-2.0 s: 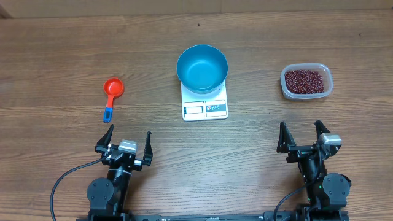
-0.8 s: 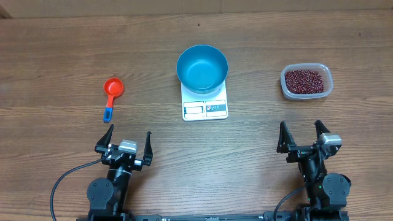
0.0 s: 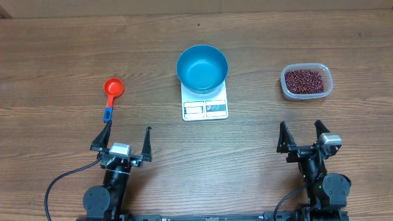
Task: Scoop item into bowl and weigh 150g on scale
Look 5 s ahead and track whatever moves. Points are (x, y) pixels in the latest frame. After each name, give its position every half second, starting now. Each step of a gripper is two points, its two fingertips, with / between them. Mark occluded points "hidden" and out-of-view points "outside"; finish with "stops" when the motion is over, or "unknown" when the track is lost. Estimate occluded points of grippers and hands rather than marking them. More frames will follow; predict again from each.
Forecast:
red measuring scoop with blue handle: (112, 96) (112, 96) (112, 96) (112, 96) (112, 96) (112, 96) (111, 86) (108, 71) (134, 45) (201, 41) (235, 47)
robot's left gripper: (112, 121)/(148, 128) (115, 75)/(153, 90) (142, 31)/(170, 47) (114, 51)/(141, 49) (104, 68)/(113, 67) (98, 78)/(114, 79) (101, 86)/(113, 87) (108, 85)/(108, 85) (130, 47)/(130, 47) (197, 42)/(197, 42) (226, 49)/(226, 49)
robot's right gripper: (284, 124)/(315, 121) (284, 124)/(316, 121) (284, 124)/(316, 121) (284, 124)/(316, 121) (284, 124)/(316, 121) (284, 124)/(316, 121) (284, 124)/(316, 121) (284, 124)/(316, 121) (284, 124)/(316, 121) (285, 122)/(315, 119) (279, 120)/(293, 119)

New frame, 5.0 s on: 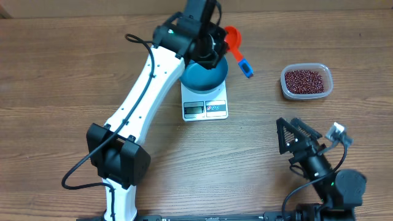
red measuring scoop with blue handle: (235, 47) (249, 55) (257, 62) (259, 66) (261, 69) (264, 72) (264, 72) (275, 72) (288, 72) (316, 74) (324, 77)
robot's left gripper: (226, 49)/(226, 49) (244, 62)/(244, 62) (244, 66)/(244, 66) (251, 75)/(252, 75) (255, 79)/(255, 79) (255, 79)/(255, 79) (255, 79)/(255, 79) (234, 66)/(242, 56) (204, 27)/(219, 22) (205, 30)/(205, 30) (235, 95)/(235, 95)
robot's right gripper: (279, 120)/(293, 119) (262, 86)/(276, 96) (259, 84)/(267, 88) (267, 82)/(273, 84) (268, 82)/(271, 83) (264, 81)/(266, 82) (266, 81)/(266, 81) (268, 83)/(268, 83) (282, 84)/(282, 84) (315, 78)/(315, 78) (322, 81)/(322, 81)

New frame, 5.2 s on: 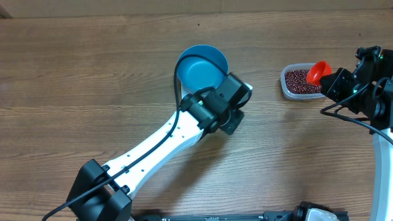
robot's left gripper: (230, 114)/(230, 114) (214, 109)/(214, 109) (211, 105)/(211, 105) (210, 108)/(210, 108) (209, 105)/(209, 105) (209, 106)/(209, 106) (208, 107)/(208, 107) (217, 107)/(217, 107) (208, 89)/(208, 89) (178, 95)/(178, 95) (162, 84)/(189, 102)

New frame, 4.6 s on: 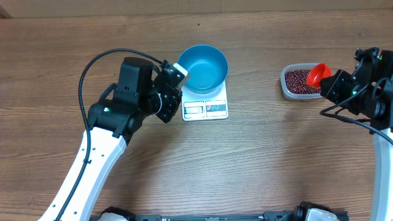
red measuring scoop with blue handle: (324, 79) (323, 80) (323, 81) (323, 81) (323, 81) (323, 81) (323, 81) (322, 83) (322, 88) (335, 68) (334, 66)
robot's left gripper: (178, 94)/(180, 95) (162, 84)/(189, 102) (156, 85)/(182, 101) (157, 84)/(183, 100) (155, 84)/(182, 101) (157, 87)/(182, 106) (156, 89)/(180, 108) stops
robot's right gripper: (322, 84)/(322, 84) (322, 84)/(322, 84) (321, 85)/(321, 85) (322, 85)/(322, 85) (321, 85)/(321, 85) (321, 85)/(321, 85) (321, 85)/(321, 85) (321, 87)/(321, 87) (319, 94)/(319, 94) (337, 72)/(337, 72) (331, 70)/(331, 70)

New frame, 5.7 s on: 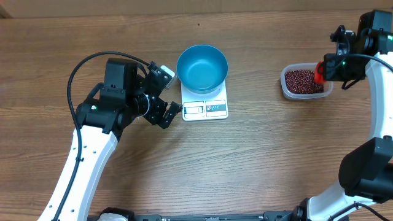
red measuring scoop with blue handle: (326, 71) (325, 71) (325, 73) (325, 71) (322, 75) (317, 79) (311, 80) (309, 81) (306, 81) (309, 82) (320, 80)
robot's right gripper: (325, 74)/(325, 74) (324, 74)/(324, 74) (324, 77)/(324, 77) (325, 75)/(326, 75) (323, 75)/(323, 75) (313, 83)/(313, 83) (306, 83)/(306, 83) (303, 83)/(303, 83) (308, 81)/(308, 81) (313, 84)/(313, 84) (327, 83)/(327, 83)

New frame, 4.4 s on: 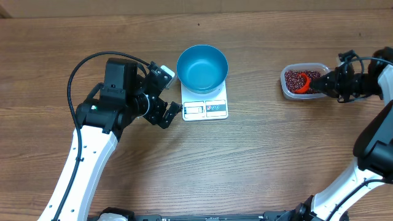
red measuring scoop with blue handle: (307, 83) (318, 80) (322, 75) (316, 67) (268, 63) (246, 62) (224, 61) (216, 60) (212, 61) (215, 60) (227, 53)
robot's right gripper: (311, 85)/(311, 85) (324, 83)/(324, 83) (330, 78)/(330, 78) (321, 72)/(321, 72) (277, 68)/(277, 68) (247, 67)/(247, 67) (228, 64)/(228, 64) (219, 63)/(219, 63) (216, 64)/(216, 64) (209, 67)/(209, 67) (209, 67)/(209, 67)

